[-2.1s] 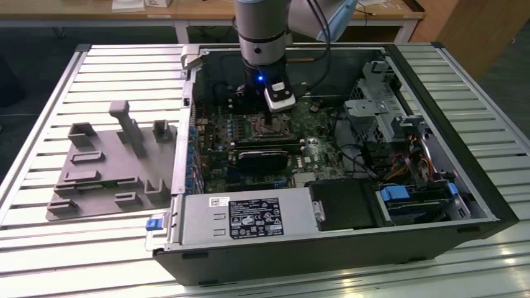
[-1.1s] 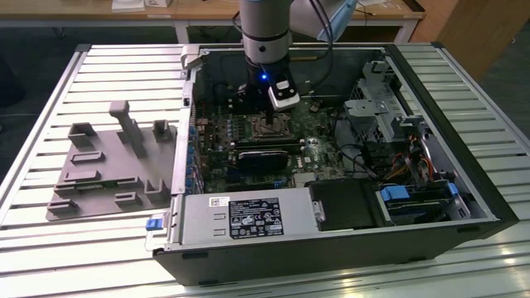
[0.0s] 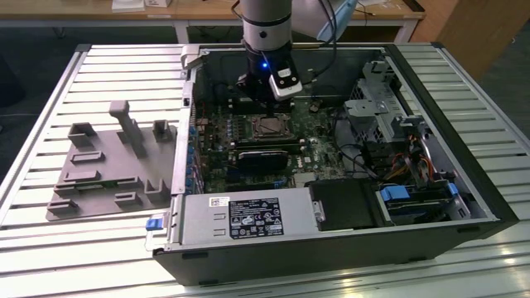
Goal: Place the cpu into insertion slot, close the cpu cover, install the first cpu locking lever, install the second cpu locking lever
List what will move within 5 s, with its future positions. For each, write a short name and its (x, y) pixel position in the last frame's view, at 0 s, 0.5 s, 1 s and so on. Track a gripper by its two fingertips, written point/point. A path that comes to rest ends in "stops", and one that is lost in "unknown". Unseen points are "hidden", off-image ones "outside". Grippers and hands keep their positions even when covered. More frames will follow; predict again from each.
gripper: (271, 117)/(271, 117) (271, 117)/(271, 117) (271, 117)/(271, 117) (271, 118)/(271, 118) (272, 121)/(272, 121) (272, 124)/(272, 124) (273, 126)/(273, 126) stops

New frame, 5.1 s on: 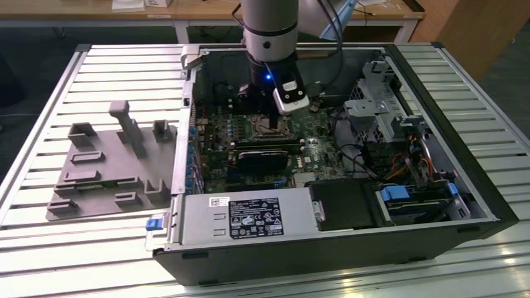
gripper: (274, 129)/(274, 129) (275, 132)/(275, 132) (274, 133)/(274, 133) (271, 134)/(271, 134) (269, 135)/(269, 135) (268, 136)/(268, 136) (267, 139)/(267, 139) stops

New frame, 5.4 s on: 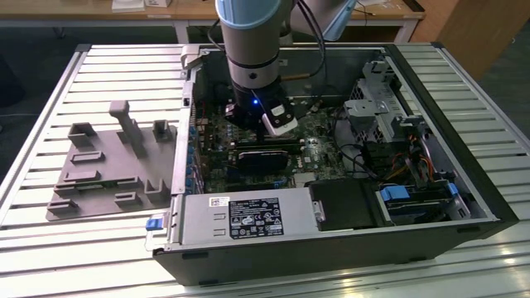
gripper: (262, 141)/(261, 141) (261, 142)/(260, 142) (259, 142)/(258, 142) (256, 141)/(256, 141) (255, 140)/(255, 140) (254, 141)/(253, 141) (252, 140)/(252, 140) (251, 139)/(251, 139) (251, 139)/(251, 139) (251, 139)/(251, 139) (251, 135)/(251, 135)

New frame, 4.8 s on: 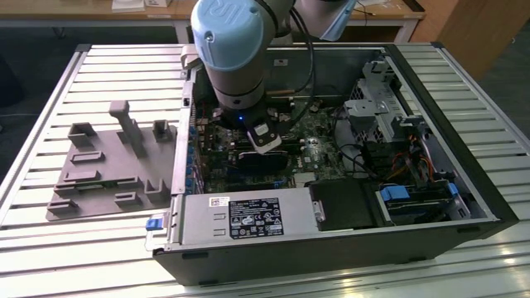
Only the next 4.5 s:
gripper: (251, 137)/(251, 137) (251, 133)/(251, 133) (252, 132)/(252, 132) (255, 133)/(255, 133) (260, 134)/(259, 134) (264, 134)/(264, 134) (269, 134)/(269, 134) (272, 134)/(272, 134) (272, 129)/(271, 129) (271, 127)/(271, 127)

